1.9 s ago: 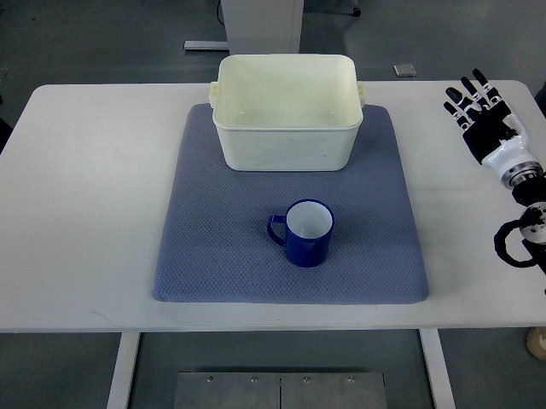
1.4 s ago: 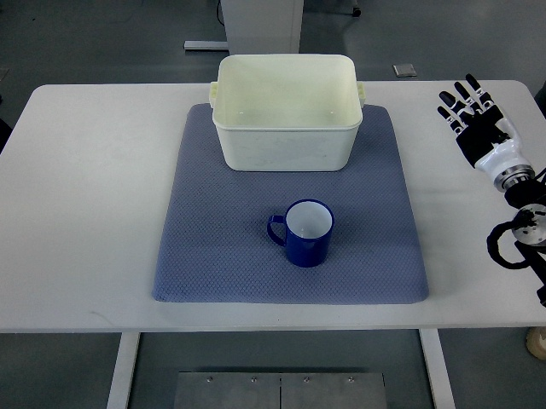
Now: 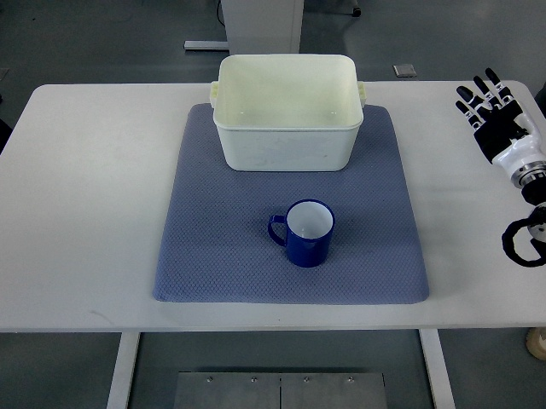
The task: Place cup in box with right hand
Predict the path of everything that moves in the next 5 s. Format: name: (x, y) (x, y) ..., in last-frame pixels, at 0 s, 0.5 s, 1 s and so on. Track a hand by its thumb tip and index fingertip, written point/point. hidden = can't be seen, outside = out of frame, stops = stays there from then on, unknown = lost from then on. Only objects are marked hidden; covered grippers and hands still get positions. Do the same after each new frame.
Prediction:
right robot hand: (459, 89)/(488, 70) (461, 107)/(492, 70) (463, 124)/(495, 70) (446, 177)/(470, 100) (415, 243)/(429, 154) (372, 259)/(382, 171) (334, 267)/(341, 182) (308, 273)/(315, 190) (293, 264)/(298, 190) (281, 259)/(281, 196) (280, 249)/(278, 199)

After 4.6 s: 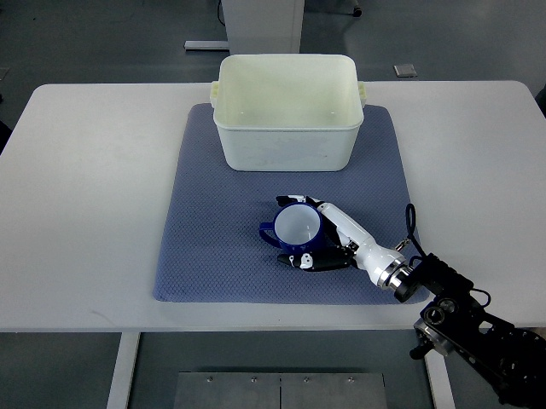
blue enamel mug: (296, 233) (299, 228) (322, 217) (374, 187) (390, 124) (344, 91) (285, 68) (265, 62) (293, 53) (306, 60) (291, 111)
right robot hand: (278, 258)/(277, 199) (280, 246)/(279, 199) (302, 231)/(302, 188) (353, 198)/(354, 154) (366, 130)/(369, 85) (320, 94)/(332, 55) (260, 70)/(285, 38) (238, 61)/(268, 33) (266, 50)/(297, 26) (280, 56)/(310, 34) (270, 73)/(307, 25)

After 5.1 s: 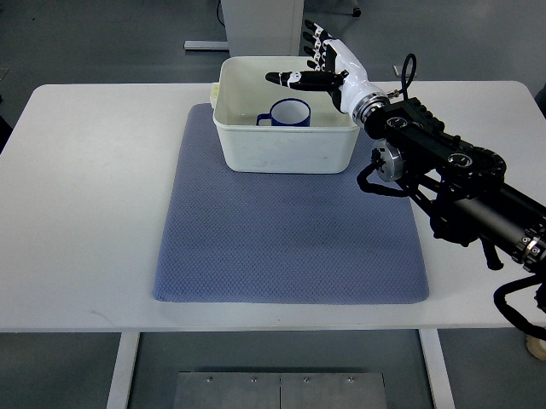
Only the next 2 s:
right robot hand: (266, 77)/(305, 21) (248, 87)/(285, 30) (319, 58)/(354, 9) (412, 59)/(447, 25) (462, 94)/(491, 70)

